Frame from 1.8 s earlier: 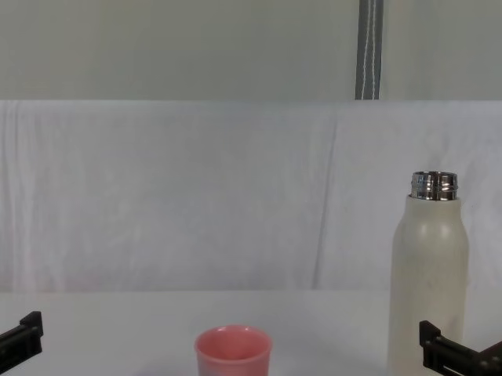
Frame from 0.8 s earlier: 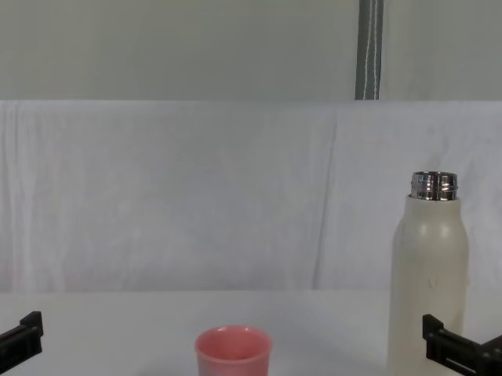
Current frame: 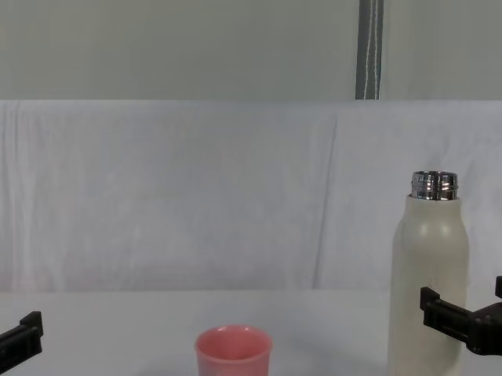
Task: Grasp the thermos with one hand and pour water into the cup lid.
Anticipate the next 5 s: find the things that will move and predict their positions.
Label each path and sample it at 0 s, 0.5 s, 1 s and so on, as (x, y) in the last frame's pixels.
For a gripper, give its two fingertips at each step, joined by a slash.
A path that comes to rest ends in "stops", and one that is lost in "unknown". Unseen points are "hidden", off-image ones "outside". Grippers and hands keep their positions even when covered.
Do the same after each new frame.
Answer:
cream thermos bottle: (429, 288) (429, 288) (429, 288) (429, 288) (429, 288) (428, 288) (429, 286) (438, 272) (445, 257) (442, 252) (436, 237)
robot's right gripper: (422, 288)/(494, 281) (411, 281)/(480, 276) (401, 272)/(468, 268) (391, 270)/(456, 265) (385, 269)/(449, 264) (383, 270)/(446, 265) (384, 270)/(444, 265) (394, 253)/(455, 247) (403, 232)/(464, 223) (395, 237)/(455, 220) (394, 224)/(453, 198)

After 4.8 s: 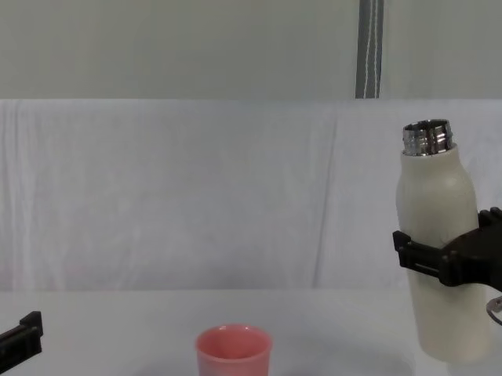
cream thermos bottle: (442, 245) (428, 225) (395, 240) (364, 254) (347, 266) (350, 276) (353, 285) (354, 287) (354, 287) (352, 285) (350, 282)
robot's right gripper: (395, 231)/(455, 209) (375, 220)/(431, 184) (344, 239)/(390, 188) (324, 274)/(356, 211) (312, 288)/(338, 221) (314, 302)/(332, 233) (321, 318)/(333, 247) (323, 319)/(334, 248) (323, 319)/(334, 248) (324, 316)/(333, 246) (322, 314)/(327, 243)

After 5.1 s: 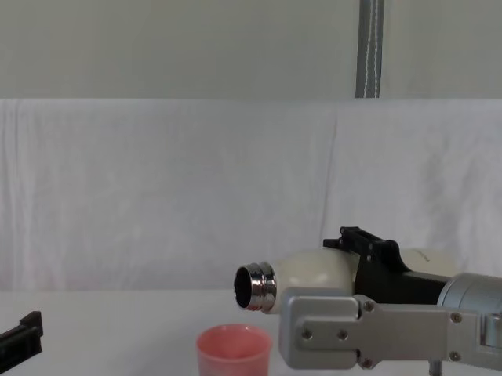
cream thermos bottle: (350, 281) (349, 279) (348, 276) (350, 274) (351, 273) (344, 279) (339, 277) (344, 268) (353, 264) (377, 266) (402, 266)
robot's right gripper: (322, 314)/(326, 243) (319, 313)/(322, 242) (320, 310)/(323, 239) (323, 308)/(324, 237) (324, 307)/(324, 236) (318, 312)/(320, 240) (310, 313)/(317, 241) (313, 295)/(332, 225) (317, 283)/(347, 218) (339, 283)/(376, 222) (359, 274)/(404, 219)

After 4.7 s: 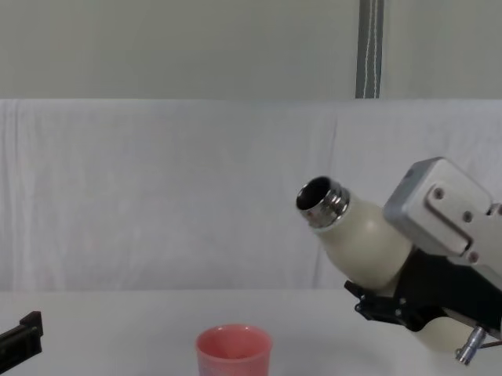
cream thermos bottle: (388, 266) (411, 265) (433, 266) (448, 276) (454, 278) (458, 277) (458, 277) (462, 278) (469, 281) (472, 288) (475, 293)
robot's right gripper: (346, 279)/(387, 221) (366, 270)/(413, 217) (383, 265)/(440, 222) (400, 269)/(460, 233) (407, 261)/(470, 236) (411, 256)/(475, 238) (411, 256)/(474, 239) (415, 254)/(479, 240) (422, 258)/(486, 247) (427, 267)/(491, 259) (429, 271)/(492, 263)

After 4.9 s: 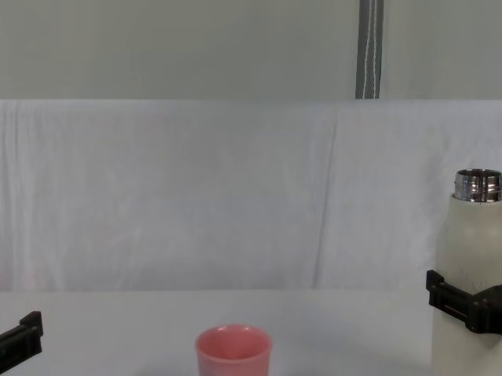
robot's right gripper: (429, 271)/(492, 263) (428, 266)/(490, 259) (430, 264)/(492, 258) (431, 265)/(493, 260) (430, 267)/(492, 262) (429, 267)/(494, 261) (428, 267)/(494, 261) (434, 266)/(500, 261) (443, 269)/outside (457, 277)/outside (472, 296)/outside

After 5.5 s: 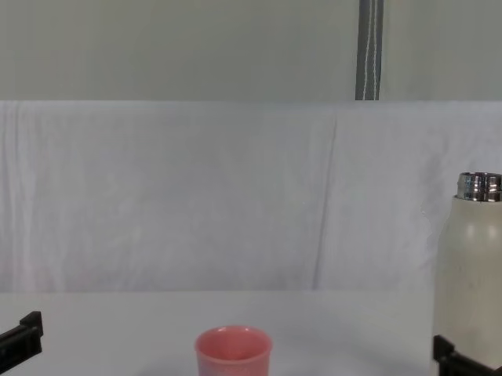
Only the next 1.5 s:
robot's right gripper: (433, 337)/outside (407, 359)/(482, 344) stops

